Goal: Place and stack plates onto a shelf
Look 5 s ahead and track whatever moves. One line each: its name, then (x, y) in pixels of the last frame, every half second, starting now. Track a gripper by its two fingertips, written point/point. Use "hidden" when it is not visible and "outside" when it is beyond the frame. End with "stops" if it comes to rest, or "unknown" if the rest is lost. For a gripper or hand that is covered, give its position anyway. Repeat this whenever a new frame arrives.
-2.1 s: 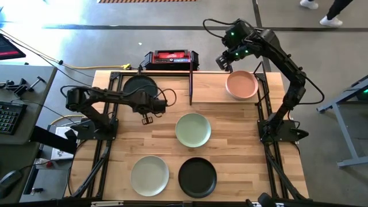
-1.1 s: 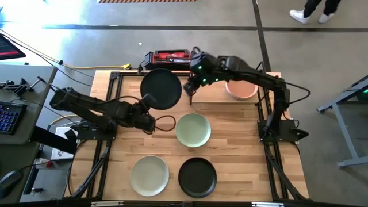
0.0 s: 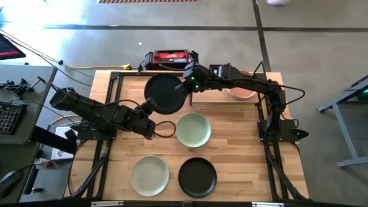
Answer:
dark blue plate: (165, 94) (168, 97) (174, 93) (183, 81) (204, 68) (219, 61) (219, 67) (213, 76) (209, 82) (208, 86) (209, 86)
robot's left gripper: (152, 106)/(151, 106) (152, 107)/(150, 109) (152, 100)/(150, 106) (151, 99)/(150, 106) (148, 94)/(150, 100) (145, 89)/(148, 95) (143, 86)/(147, 92) stops
robot's right gripper: (183, 86)/(183, 86) (183, 86)/(184, 86) (188, 84)/(188, 84) (199, 69)/(199, 69) (222, 53)/(222, 53) (235, 48)/(235, 48) (232, 57)/(232, 57) (227, 68)/(227, 68) (224, 77)/(224, 77) (223, 80)/(223, 80) (223, 80)/(223, 80)

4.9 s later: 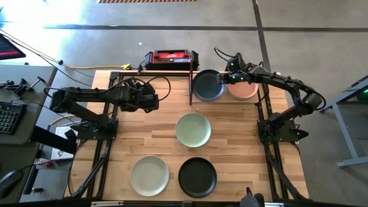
light green plate: (193, 130) (193, 130) (193, 130) (193, 130) (193, 130) (193, 130) (193, 130) (193, 130) (193, 132) (196, 133) (204, 124)
robot's left gripper: (143, 86)/(147, 92) (143, 86)/(147, 92) (144, 92)/(148, 98) (145, 96)/(149, 101) stops
robot's right gripper: (223, 80)/(223, 80) (222, 81)/(223, 81) (217, 91)/(217, 91) (212, 114)/(212, 114) (208, 131)/(209, 131) (208, 136)/(210, 135) (209, 128)/(213, 128) (208, 131)/(211, 130) (209, 131)/(209, 131) (211, 129)/(211, 129) (219, 120)/(219, 120)

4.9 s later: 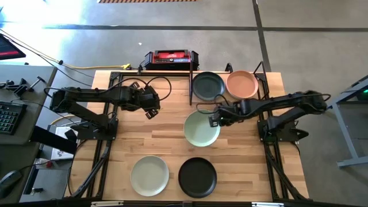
light green plate: (202, 128) (212, 108) (219, 86) (212, 82) (210, 83) (209, 84) stops
robot's left gripper: (147, 95)/(151, 101) (147, 95)/(151, 101) (151, 93)/(156, 98) (150, 90)/(155, 95) (149, 89)/(154, 94) (150, 89)/(154, 94) (150, 91)/(155, 96) (149, 109)/(152, 115) (144, 130)/(145, 136) (144, 144)/(145, 150) (142, 152)/(143, 158)
robot's right gripper: (218, 122)/(218, 122) (229, 105)/(229, 105) (236, 85)/(236, 85) (228, 80)/(228, 80) (225, 82)/(225, 82) (224, 81)/(226, 81) (221, 81)/(223, 81) (219, 82)/(220, 82) (212, 93)/(214, 93) (209, 103)/(211, 103) (208, 107)/(210, 107)

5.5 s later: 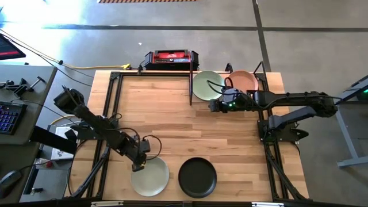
light grey plate: (149, 176) (149, 176) (150, 173) (156, 160) (165, 141) (174, 117) (177, 102) (179, 99) (180, 98) (181, 97) (189, 89)
robot's left gripper: (143, 154)/(144, 160) (144, 157)/(145, 162) (147, 157)/(147, 157) (153, 145)/(153, 145) (159, 126)/(159, 126) (166, 100)/(166, 100) (166, 88)/(166, 88) (166, 84)/(166, 84) (169, 82)/(169, 82) (169, 82)/(170, 84) (171, 81)/(174, 85)
robot's right gripper: (209, 106)/(210, 106) (209, 106)/(210, 106) (208, 107)/(210, 107) (208, 107)/(210, 107) (207, 108)/(210, 106) (196, 101)/(198, 99) (196, 87)/(198, 84) (190, 89)/(193, 86) (193, 87)/(193, 86) (193, 87)/(193, 87) (197, 87)/(197, 87)

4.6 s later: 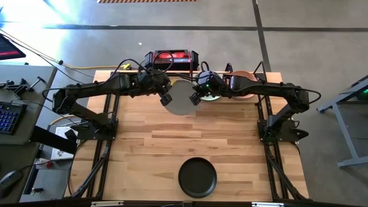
light grey plate: (182, 97) (191, 87) (201, 77) (214, 72) (214, 79) (212, 82) (210, 83) (209, 84) stops
robot's left gripper: (170, 84)/(171, 86) (171, 79)/(174, 83) (169, 72)/(173, 76) (168, 70)/(171, 73) (166, 68)/(170, 72) (166, 68)/(170, 71) (166, 68)/(170, 72) (166, 68)/(169, 72) (165, 67)/(169, 72) (165, 67)/(169, 71) (162, 67)/(166, 71)
robot's right gripper: (194, 87)/(194, 87) (199, 85)/(199, 85) (217, 68)/(217, 68) (228, 66)/(228, 66) (227, 75)/(227, 75) (226, 79)/(226, 79) (224, 80)/(224, 80) (222, 80)/(223, 80) (220, 83)/(221, 83) (220, 82)/(223, 82) (221, 87)/(225, 87)

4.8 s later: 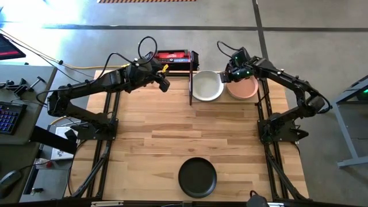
black plate: (197, 178) (197, 178) (197, 178) (197, 178) (197, 178) (197, 178) (197, 175) (197, 160) (199, 143) (204, 119) (210, 96)
robot's left gripper: (165, 67)/(169, 71) (157, 75)/(161, 78) (159, 100)/(162, 104) (162, 119)/(164, 124) (165, 132)/(167, 137) (165, 134)/(166, 139) (166, 130)/(167, 135) (167, 121)/(169, 126) (167, 109)/(169, 113) (164, 95)/(167, 99) (161, 89)/(165, 92)
robot's right gripper: (223, 80)/(226, 80) (221, 103)/(224, 102) (215, 127)/(217, 125) (211, 147)/(214, 144) (209, 165)/(213, 162) (208, 167)/(211, 164) (209, 167)/(209, 167) (208, 155)/(208, 155) (214, 129)/(214, 129) (226, 89)/(226, 89) (236, 69)/(236, 69)

